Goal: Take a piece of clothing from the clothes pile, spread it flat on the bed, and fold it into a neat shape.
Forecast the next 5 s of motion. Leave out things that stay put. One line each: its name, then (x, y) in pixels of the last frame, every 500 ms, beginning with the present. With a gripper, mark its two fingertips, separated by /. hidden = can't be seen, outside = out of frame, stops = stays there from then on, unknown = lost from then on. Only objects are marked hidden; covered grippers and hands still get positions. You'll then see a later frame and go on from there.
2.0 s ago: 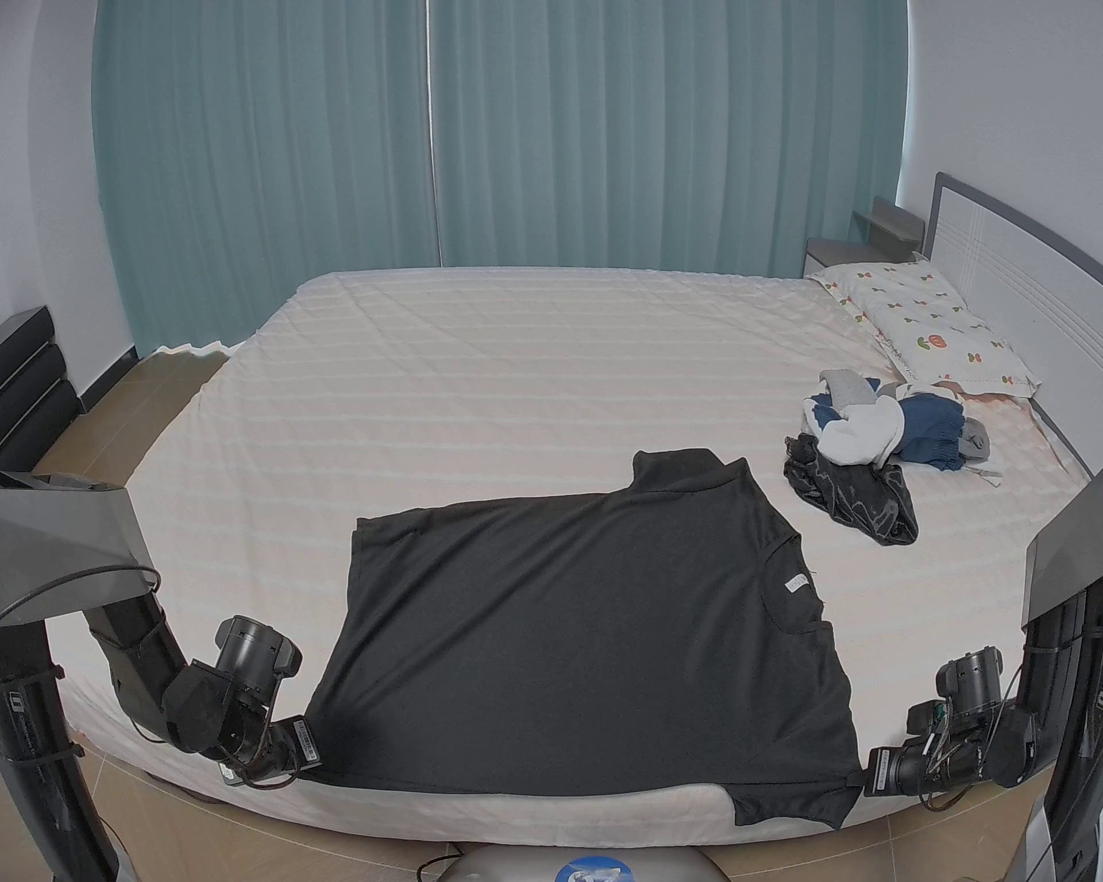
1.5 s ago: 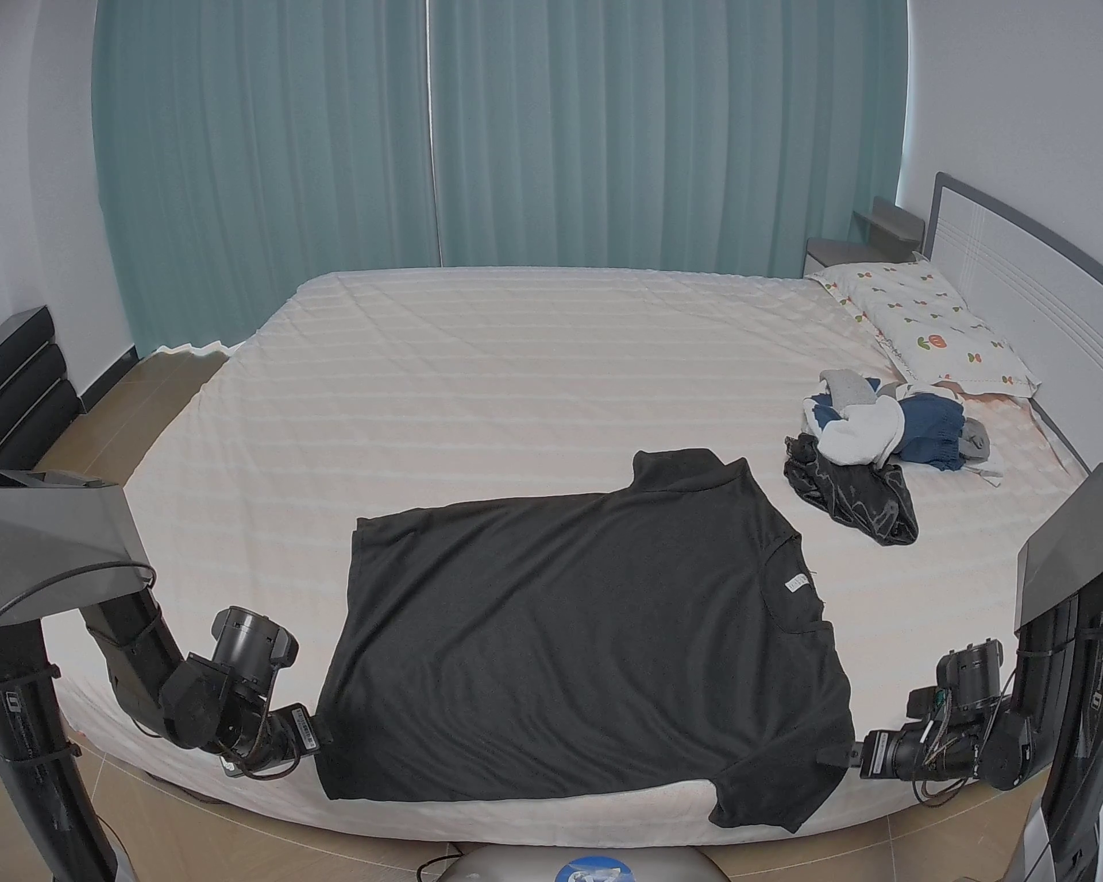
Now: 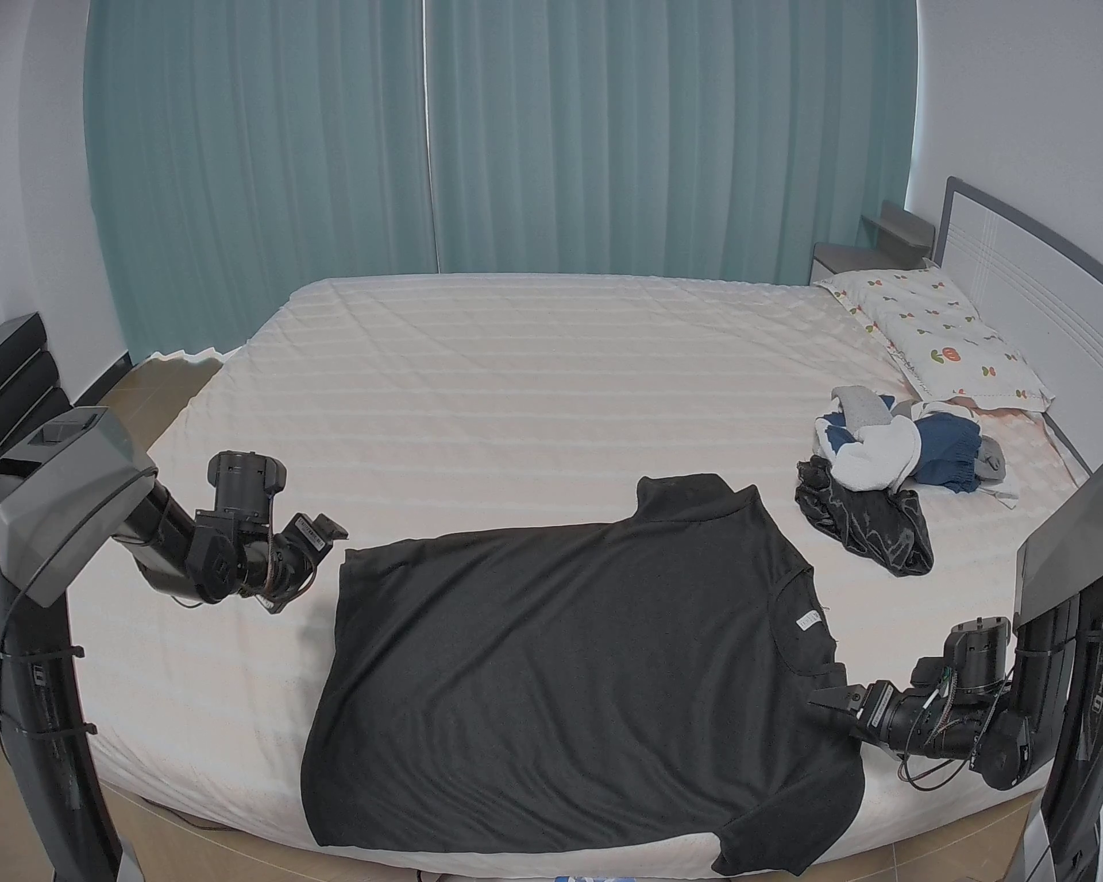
black T-shirt: (600, 684) (600, 684) (600, 684) (598, 682) (594, 678) (590, 674) (591, 677) (591, 674) (590, 652) (588, 612) (588, 606)
robot's left gripper: (298, 590)/(344, 535) (325, 544)/(366, 493) (338, 563)/(378, 513) (356, 543)/(361, 537) (336, 511)/(338, 508) (331, 507)/(333, 504) (315, 540)/(349, 489) (306, 582)/(341, 525) (301, 661)/(338, 598) (305, 701)/(357, 658) (313, 721)/(377, 701)

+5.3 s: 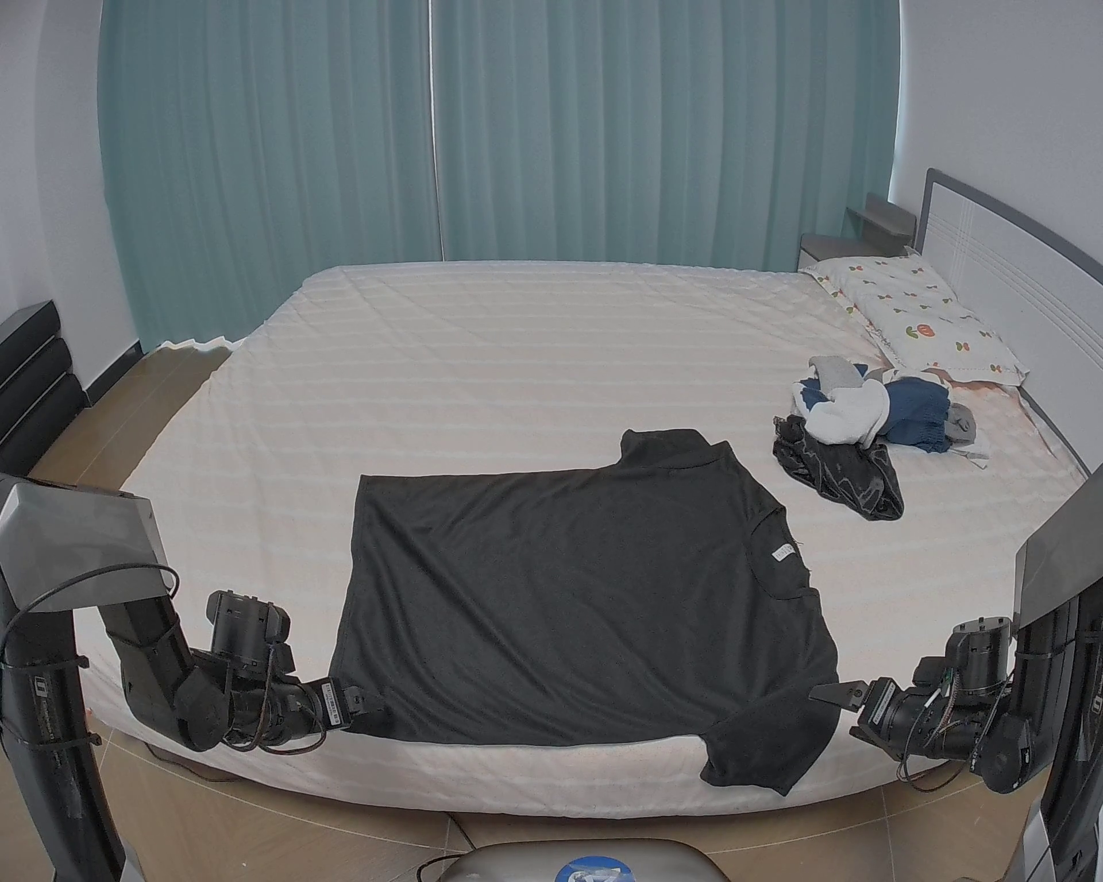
robot's left gripper: (315, 718)/(381, 702) (345, 716)/(355, 714) (335, 709)/(338, 708) (329, 693)/(332, 691) (325, 691)/(328, 689) (320, 689)/(323, 686) (312, 686)/(315, 684) (291, 705)/(294, 703) (274, 733)/(278, 732) (286, 703)/(290, 701) (290, 625)/(293, 622)
robot's right gripper: (815, 689)/(853, 725) (815, 689)/(853, 725) (817, 688)/(855, 723) (811, 685)/(854, 714) (795, 687)/(842, 708) (822, 710)/(828, 711) (834, 721)/(836, 721) (840, 746)/(842, 746) (838, 756)/(841, 756) (852, 675)/(855, 676) (855, 637)/(857, 638)

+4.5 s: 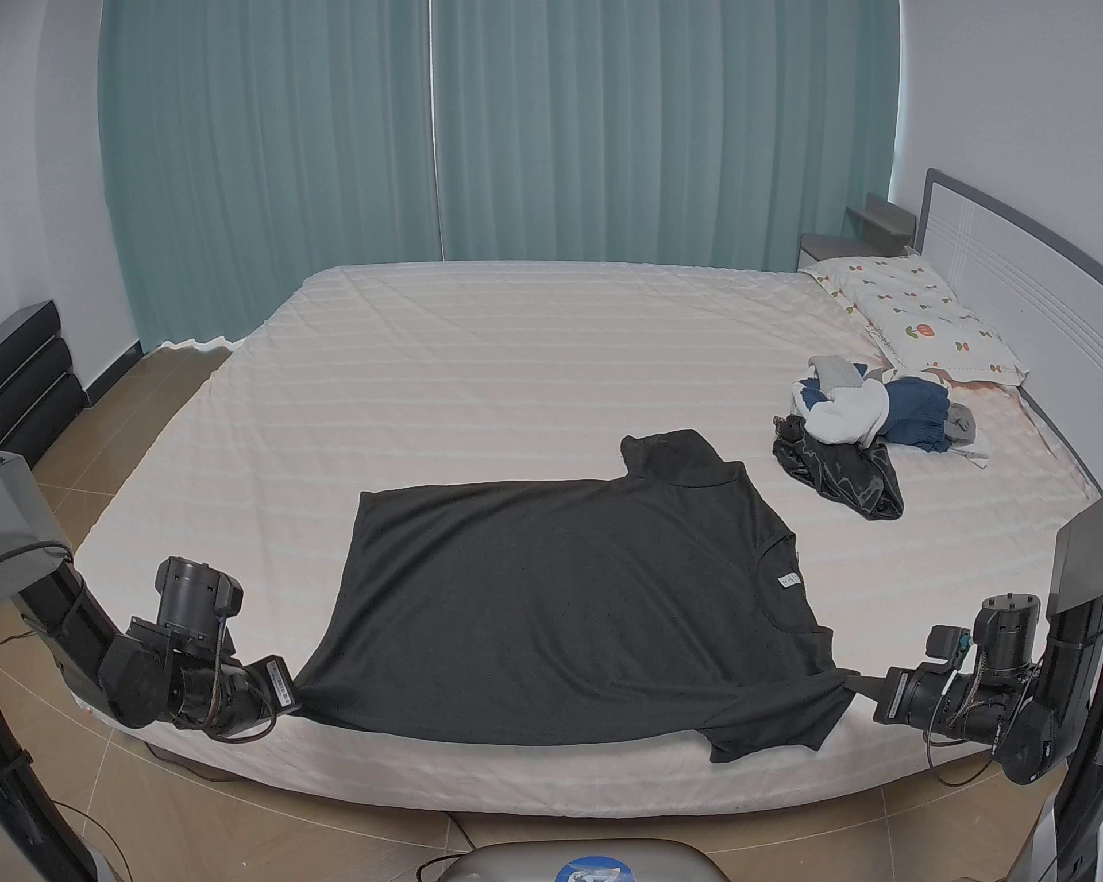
black T-shirt: (584, 612) (584, 593) (582, 586) (582, 603) (582, 609) (583, 613) (585, 618) (585, 619) (584, 611) stops
robot's left gripper: (286, 703)/(290, 701) (290, 625)/(293, 622) (296, 632)/(299, 629) (300, 620)/(302, 616) (290, 615)/(293, 611) (284, 653)/(287, 649) (284, 675)/(287, 672) (285, 686)/(288, 683) (296, 628)/(299, 625) (312, 607)/(315, 604) (320, 616)/(322, 613)
robot's right gripper: (852, 675)/(855, 676) (855, 637)/(857, 638) (854, 600)/(857, 601) (853, 592)/(856, 593) (853, 601)/(855, 602) (866, 628)/(868, 629) (872, 668)/(875, 669) (878, 662)/(881, 663) (862, 600)/(865, 601) (837, 589)/(840, 590) (807, 584)/(810, 585)

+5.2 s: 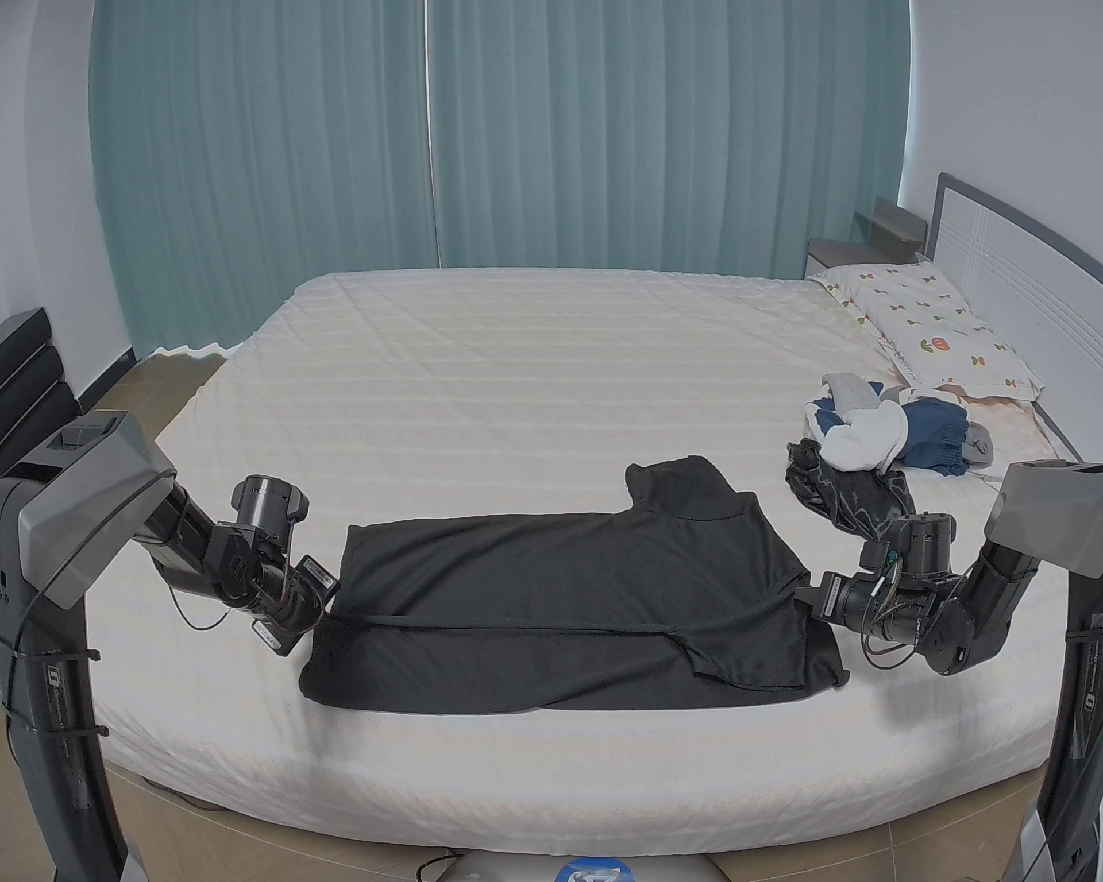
robot's left gripper: (325, 619)/(328, 616) (310, 644)/(348, 595) (299, 648)/(336, 585) (285, 646)/(318, 579) stops
robot's right gripper: (800, 587)/(802, 588) (781, 570)/(827, 589) (786, 583)/(828, 629) (745, 636)/(789, 688) (731, 634)/(775, 686) (741, 640)/(774, 680) (761, 666)/(764, 669) (774, 687)/(777, 689) (756, 654)/(805, 694) (765, 585)/(817, 627) (752, 584)/(803, 619)

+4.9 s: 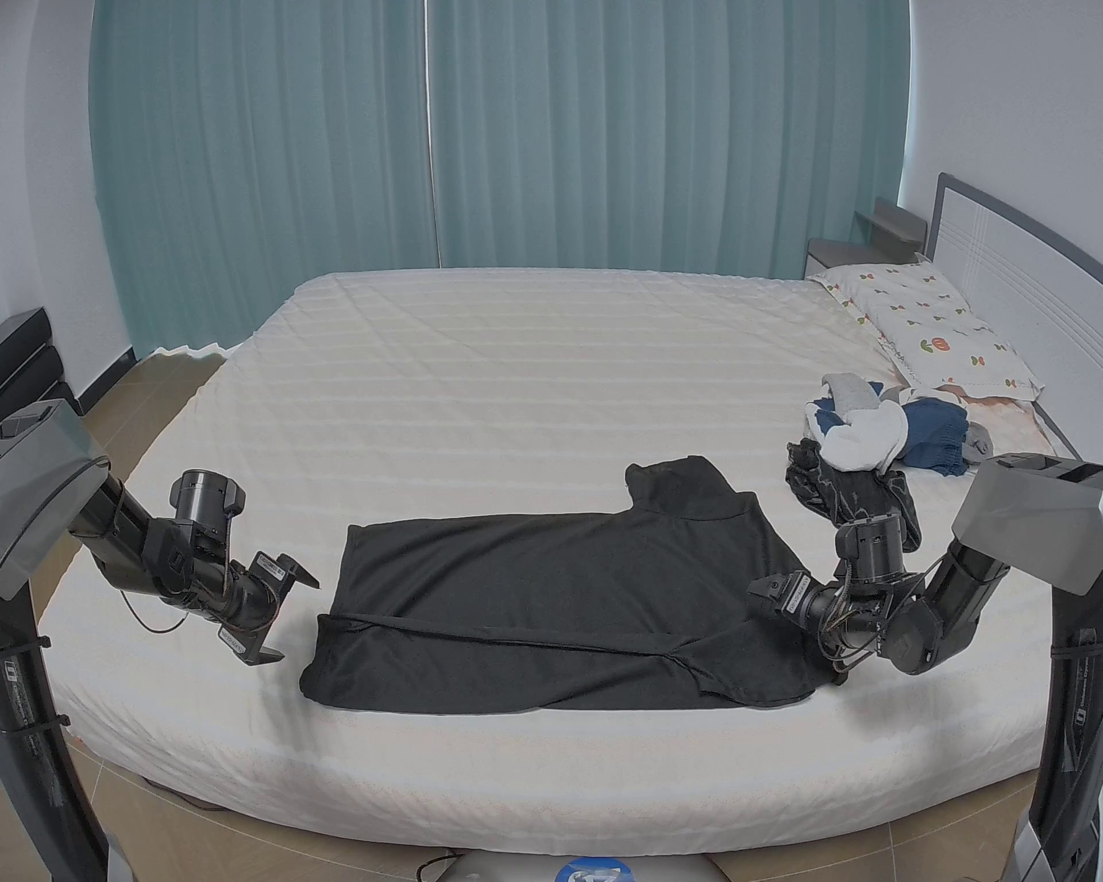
robot's left gripper: (283, 652)/(317, 586) (283, 652)/(317, 586) (283, 652)/(317, 586) (303, 645)/(340, 579) (311, 631)/(350, 567) (318, 634)/(358, 574) (322, 630)/(363, 571) (336, 604)/(342, 594) (328, 607)/(330, 603) (318, 628)/(337, 598) (290, 644)/(327, 581)
robot's right gripper: (754, 582)/(805, 619) (782, 600)/(784, 602) (796, 582)/(799, 584) (796, 573)/(798, 576) (798, 566)/(801, 569) (798, 567)/(802, 571) (783, 550)/(823, 595) (791, 547)/(828, 594) (793, 554)/(829, 601) stops

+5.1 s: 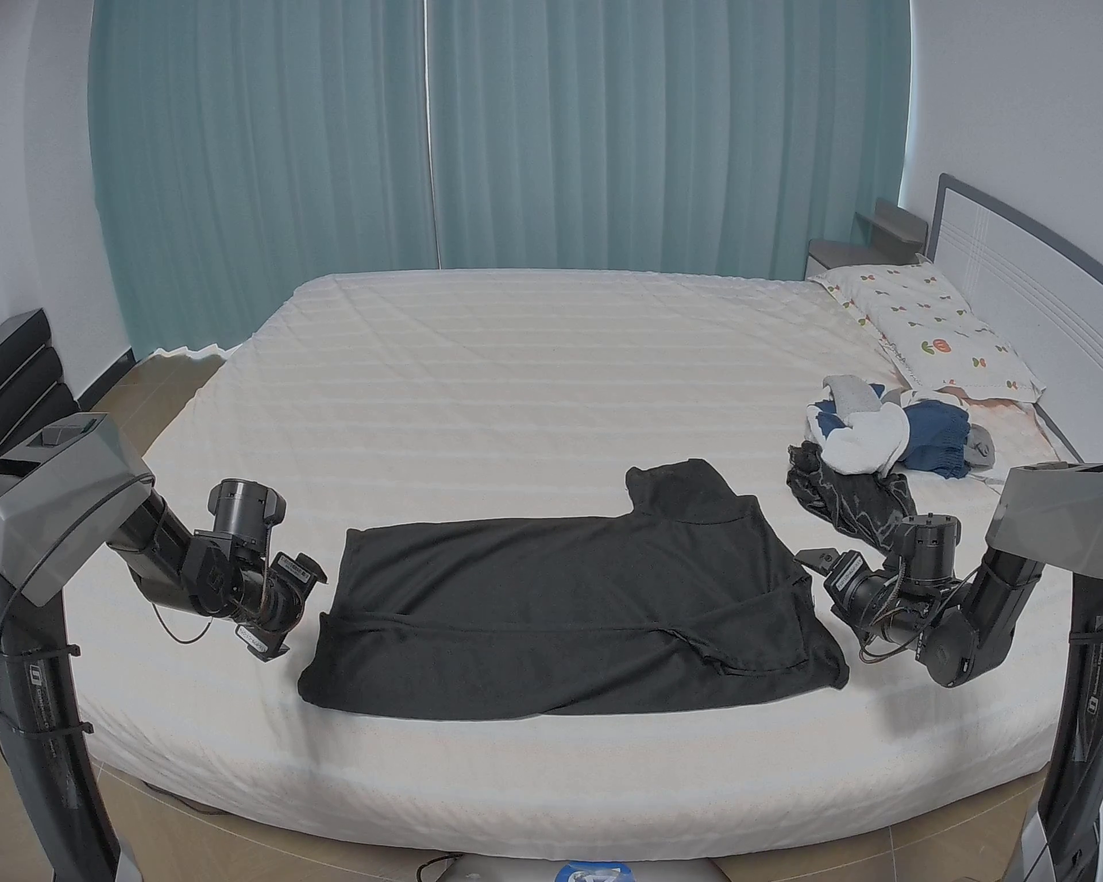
black T-shirt: (581, 610) (581, 634) stops
robot's left gripper: (290, 644)/(326, 581) (292, 641)/(328, 577) (314, 587)/(356, 530) (339, 551)/(385, 510) (341, 554)/(386, 514) (338, 561)/(385, 524) (339, 563)/(385, 527) (358, 549)/(360, 547) (354, 549)/(357, 547) stops
robot's right gripper: (801, 551)/(835, 601) (803, 549)/(837, 599) (799, 556)/(833, 606) (792, 563)/(826, 613) (791, 567)/(825, 616) (791, 566)/(825, 616) (790, 564)/(824, 613) (772, 543)/(813, 587) (748, 493)/(798, 527) (729, 490)/(779, 519) (729, 495)/(766, 517)

